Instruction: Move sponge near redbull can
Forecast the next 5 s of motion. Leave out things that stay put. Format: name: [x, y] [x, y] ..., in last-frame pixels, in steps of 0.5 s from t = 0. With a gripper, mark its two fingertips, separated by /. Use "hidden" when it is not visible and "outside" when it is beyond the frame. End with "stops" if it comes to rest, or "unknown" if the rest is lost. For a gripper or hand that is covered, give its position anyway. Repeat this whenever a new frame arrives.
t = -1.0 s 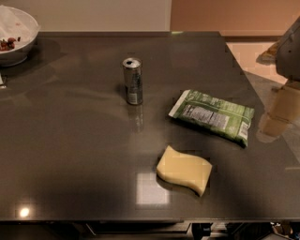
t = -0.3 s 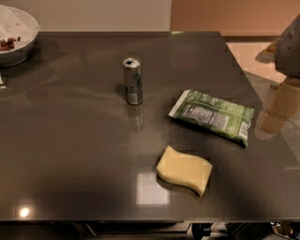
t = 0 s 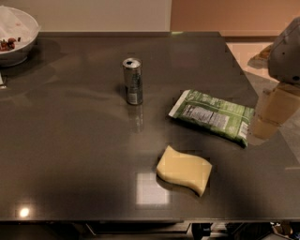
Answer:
yellow sponge: [184, 170] [184, 170] [184, 170] [184, 170] [184, 170] [185, 175] [181, 168] [165, 147] [150, 130] [142, 121] [137, 115]
robot gripper: [253, 142]/[248, 64] [226, 169]/[218, 87] [205, 194]/[195, 111] [198, 206]/[187, 126] [195, 211]/[185, 140] [190, 198]/[183, 155] [184, 184]/[179, 152] [168, 160]/[165, 134] [153, 142]/[151, 118] [145, 133]/[144, 110] [139, 126]/[139, 105]

